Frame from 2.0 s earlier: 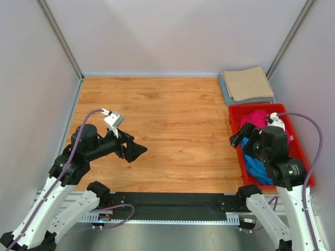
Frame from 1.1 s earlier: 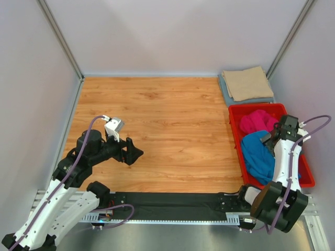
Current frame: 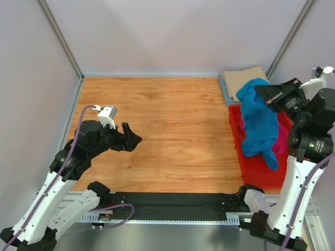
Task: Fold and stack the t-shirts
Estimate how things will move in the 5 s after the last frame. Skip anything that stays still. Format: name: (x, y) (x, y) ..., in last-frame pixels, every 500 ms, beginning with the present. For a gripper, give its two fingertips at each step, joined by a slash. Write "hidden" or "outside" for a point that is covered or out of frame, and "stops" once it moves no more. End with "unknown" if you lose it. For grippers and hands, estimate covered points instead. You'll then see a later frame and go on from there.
blue t-shirt: (259, 122) (215, 141) (187, 156) (179, 161) (179, 162) (177, 149) (177, 138) (185, 144) (185, 144) (182, 145) (182, 145)
robot's left gripper: (126, 135)/(141, 137) (112, 139)/(128, 134) (110, 145)/(124, 137) (122, 156)/(134, 149) (130, 162)/(140, 157) (140, 156)/(140, 156) (126, 119)/(126, 119) (129, 155)/(129, 155) (125, 151)/(130, 149) (143, 139)/(151, 138) (163, 140)/(171, 142)
robot's right gripper: (256, 86)/(256, 86) (180, 131)/(180, 131) (152, 162)/(153, 162) (181, 142)/(189, 142) (195, 146)/(204, 147) (197, 145)/(198, 146) (211, 122)/(211, 122) (215, 156)/(222, 158) (182, 132)/(190, 131) (175, 130)/(182, 128) (173, 132)/(179, 130)

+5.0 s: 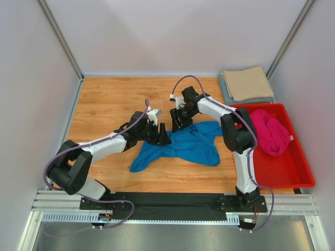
blue t-shirt: (182, 145) (180, 146) (181, 147) (180, 148) (179, 149) (177, 153) (177, 154) (177, 154) (177, 154) stops
robot's left gripper: (164, 140)/(171, 142) (158, 145)/(158, 145) (158, 156)/(158, 156) (158, 155)/(158, 155) (159, 146)/(159, 146) (154, 164)/(154, 164) (155, 164)/(155, 164) (155, 164)/(155, 164) (156, 161)/(156, 161) (156, 160)/(157, 160) (147, 163)/(151, 163)
robot's right gripper: (173, 132)/(179, 130) (178, 134)/(184, 131) (173, 134)/(178, 132) (176, 134)/(176, 134) (183, 129)/(183, 128) (174, 139)/(180, 138) (171, 142)/(175, 140) (169, 144)/(173, 143) (173, 142)/(173, 142) (185, 157)/(185, 157) (189, 161)/(189, 161)

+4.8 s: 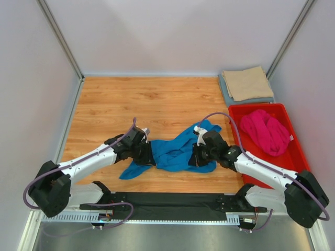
blue t-shirt: (175, 152) (177, 151) (181, 152) (183, 152) (183, 152) (179, 152) (175, 152) (178, 144) (184, 136) (181, 131) (184, 141)
robot's left gripper: (152, 164)/(155, 164) (144, 161)/(148, 161) (166, 158)/(171, 162) (173, 154)/(177, 159) (171, 155)/(174, 158) (155, 142)/(155, 142) (124, 148)/(124, 148) (118, 136)/(118, 136) (111, 129)/(111, 129) (99, 116)/(99, 116) (122, 114)/(122, 114)
robot's right gripper: (188, 164)/(188, 164) (203, 134)/(203, 134) (208, 133)/(208, 133) (207, 135)/(207, 135) (207, 135)/(207, 135) (222, 137)/(222, 137) (233, 141)/(233, 141) (245, 135)/(245, 135) (259, 116)/(259, 116) (264, 106)/(264, 106) (251, 94)/(251, 94)

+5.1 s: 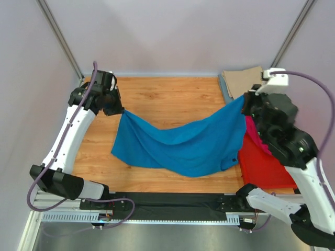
blue t-shirt: (184, 143) (183, 148) (176, 152) (176, 152) (176, 152) (176, 148) (177, 134) (176, 119) (176, 130) (164, 125) (157, 118)
robot's left gripper: (123, 112)/(123, 112) (126, 161)/(130, 160) (130, 131)/(136, 131) (130, 133)/(136, 133) (132, 135)/(134, 135) (132, 125)/(132, 125) (104, 90)/(104, 90) (36, 88)/(36, 88) (55, 65)/(55, 65) (90, 85)/(90, 85) (102, 77)/(102, 77)
robot's right gripper: (245, 93)/(245, 93) (231, 130)/(231, 130) (223, 140)/(223, 140) (222, 138)/(222, 138) (222, 138)/(222, 138) (221, 137)/(221, 137) (242, 95)/(242, 95) (305, 88)/(305, 88) (304, 39)/(304, 39) (208, 57)/(208, 57) (200, 58)/(200, 58)

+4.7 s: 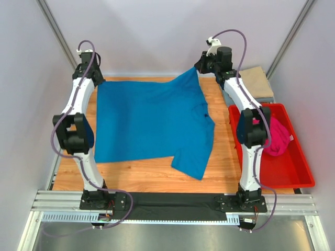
robot's left gripper: (98, 82)/(98, 82) (101, 74)/(101, 74) (103, 84)/(103, 84) (104, 95)/(104, 95) (101, 103)/(101, 103) (97, 100)/(97, 100) (99, 113)/(99, 113) (94, 118)/(98, 117) (106, 113)/(110, 111) (105, 115)/(109, 113) (105, 115)/(109, 113)
robot's right gripper: (196, 64)/(196, 64) (206, 58)/(206, 58) (207, 73)/(207, 73) (211, 83)/(211, 83) (207, 101)/(207, 101) (208, 100)/(208, 100) (208, 106)/(208, 106) (206, 112)/(210, 112) (196, 96)/(201, 96) (194, 106)/(198, 106) (194, 109)/(198, 109)

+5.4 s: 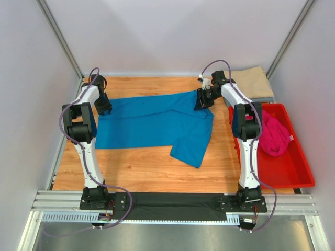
robot's left gripper: (105, 115)/(109, 113) (105, 115)/(109, 113) (105, 115)/(109, 113) (104, 116)/(108, 114) (104, 116)/(108, 114) (105, 116)/(109, 115) (105, 116)/(109, 115) (105, 116)/(109, 115) (105, 116)/(109, 115) (105, 117)/(109, 115) (108, 108)/(112, 106)
robot's right gripper: (195, 110)/(198, 109) (196, 111)/(197, 111) (197, 112)/(197, 112) (195, 116)/(195, 116) (194, 127)/(197, 126) (183, 113)/(187, 112) (181, 118)/(184, 117) (183, 118)/(183, 118) (175, 126)/(175, 126) (185, 119)/(190, 118) (198, 100)/(205, 102)

